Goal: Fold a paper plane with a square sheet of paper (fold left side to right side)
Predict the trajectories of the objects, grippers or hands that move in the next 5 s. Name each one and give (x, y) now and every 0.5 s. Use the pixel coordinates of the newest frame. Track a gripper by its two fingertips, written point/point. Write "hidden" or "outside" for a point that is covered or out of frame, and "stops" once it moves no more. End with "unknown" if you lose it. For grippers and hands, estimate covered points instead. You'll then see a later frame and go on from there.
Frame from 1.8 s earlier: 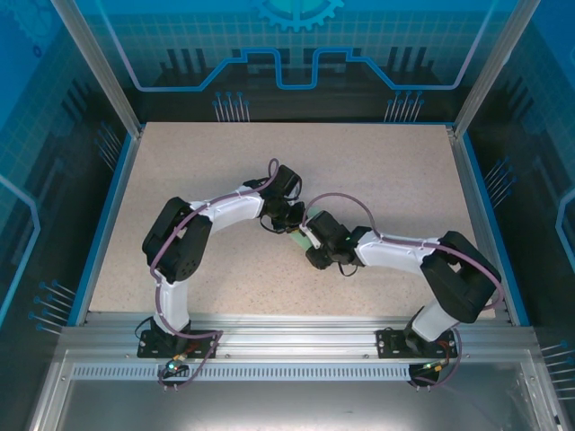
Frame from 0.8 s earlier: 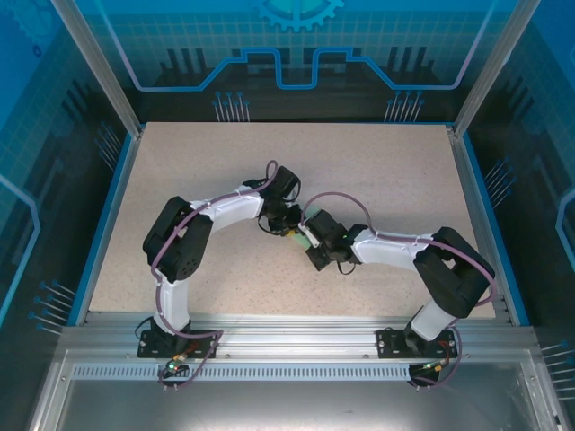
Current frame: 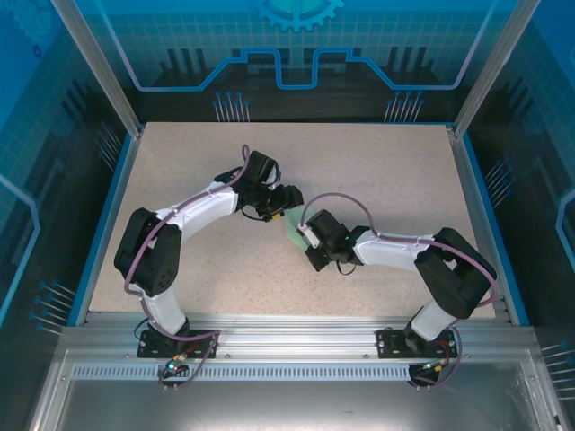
robot's left gripper: (283, 214)/(300, 205) (278, 221)/(292, 214) (296, 232)/(301, 230) (302, 234)/(309, 231) (304, 233)/(311, 231) (304, 234)/(311, 231) (304, 234)/(311, 231) (304, 234)/(311, 231) (304, 233)/(310, 231) (302, 235)/(307, 233) (301, 236)/(305, 234)
robot's right gripper: (313, 252)/(313, 252) (320, 251)/(320, 251) (320, 250)/(320, 250) (323, 248)/(323, 248) (322, 250)/(322, 250) (320, 247)/(325, 245) (316, 244)/(321, 242) (320, 242)/(320, 242) stops

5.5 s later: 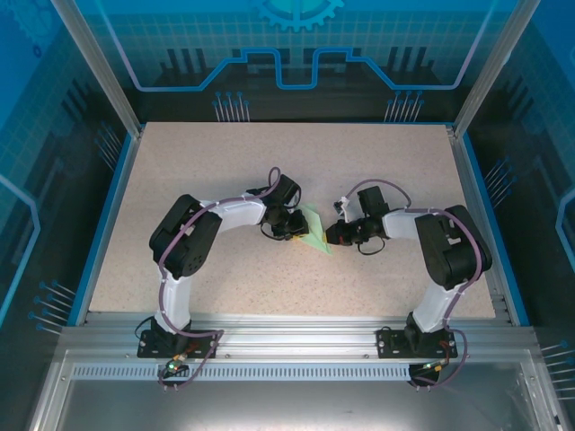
robot's left gripper: (301, 236)/(305, 235) (301, 236)/(305, 235) (301, 236)/(305, 235) (301, 236)/(305, 235) (301, 236)/(305, 234) (301, 236)/(305, 234) (296, 225)/(308, 221) (293, 230)/(298, 228) stops
robot's right gripper: (324, 239)/(324, 239) (324, 238)/(324, 238) (325, 237)/(325, 237) (325, 236)/(325, 236) (326, 235)/(326, 235) (326, 234)/(326, 234) (328, 244)/(328, 244) (315, 245)/(315, 245) (313, 244)/(315, 244) (308, 238)/(318, 238) (314, 241)/(319, 241)

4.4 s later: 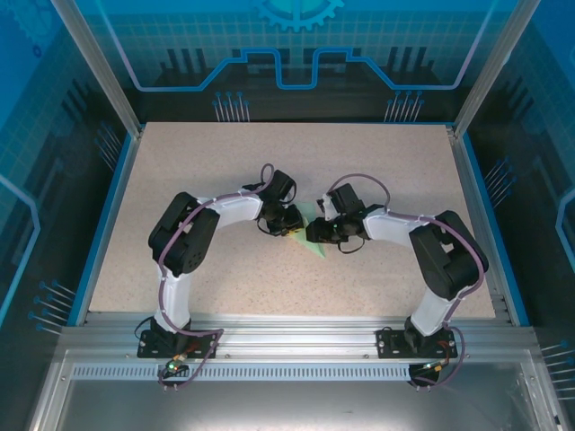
robot's right gripper: (308, 237)/(316, 237) (314, 241)/(320, 241) stops

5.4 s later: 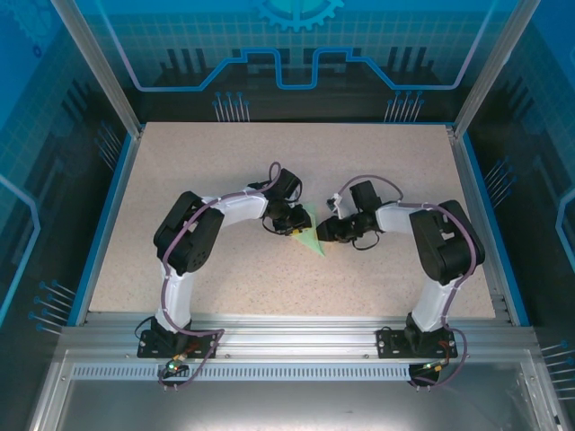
robot's right gripper: (315, 237)/(321, 238) (317, 227)/(323, 229) (315, 228)/(318, 230) (316, 228)/(316, 228) (317, 231)/(317, 231) (317, 231)/(317, 231) (317, 231)/(317, 231) (317, 231)/(318, 231) (315, 229)/(318, 230) (309, 246)/(313, 246) (312, 251)/(316, 251)

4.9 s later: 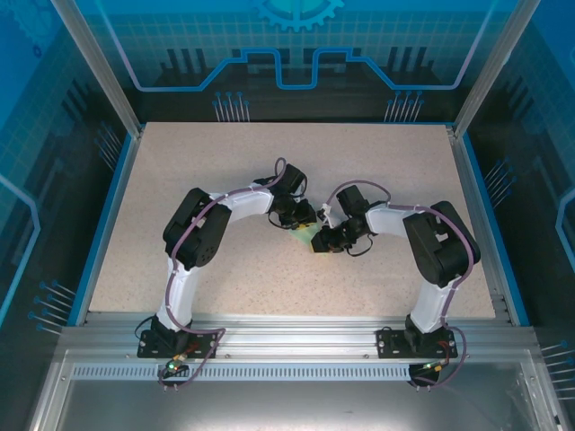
robot's left gripper: (307, 226)/(313, 224) (307, 226)/(313, 224) (309, 228)/(314, 226) (309, 228)/(314, 226) (309, 229)/(315, 226) (306, 225)/(312, 223) (299, 216)/(306, 214) (280, 204)/(287, 201) (301, 217)/(308, 215) (307, 223)/(314, 221) (305, 224)/(311, 222)
robot's right gripper: (312, 251)/(316, 251) (313, 252)/(317, 252) (317, 257)/(321, 257) (325, 264)/(328, 265) (317, 245)/(317, 245) (321, 249)/(321, 249) (321, 250)/(321, 250) (322, 250)/(322, 250) (322, 250)/(322, 250) (324, 251)/(324, 251) (331, 253)/(331, 253)

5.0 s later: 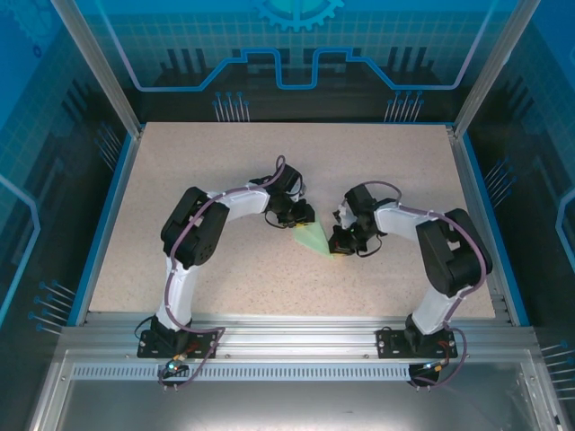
green folded paper: (310, 232) (311, 232) (311, 232) (311, 232) (311, 232) (311, 232) (311, 232) (311, 232) (313, 231) (318, 215) (315, 191)
robot's left gripper: (305, 224)/(311, 222) (305, 224)/(311, 222) (305, 224)/(311, 222) (305, 224)/(311, 222) (305, 224)/(311, 222) (305, 222)/(313, 220) (289, 213)/(302, 208) (297, 228)/(308, 223) (306, 224)/(312, 221) (312, 207)/(313, 207) (306, 168)/(306, 168)
robot's right gripper: (331, 253)/(331, 253) (316, 237)/(316, 237) (313, 239)/(313, 239) (321, 246)/(321, 246) (336, 256)/(336, 256) (346, 260)/(349, 261) (345, 236)/(366, 239) (342, 241)/(364, 245) (340, 236)/(360, 241) (345, 224)/(356, 233) (342, 208)/(345, 213)

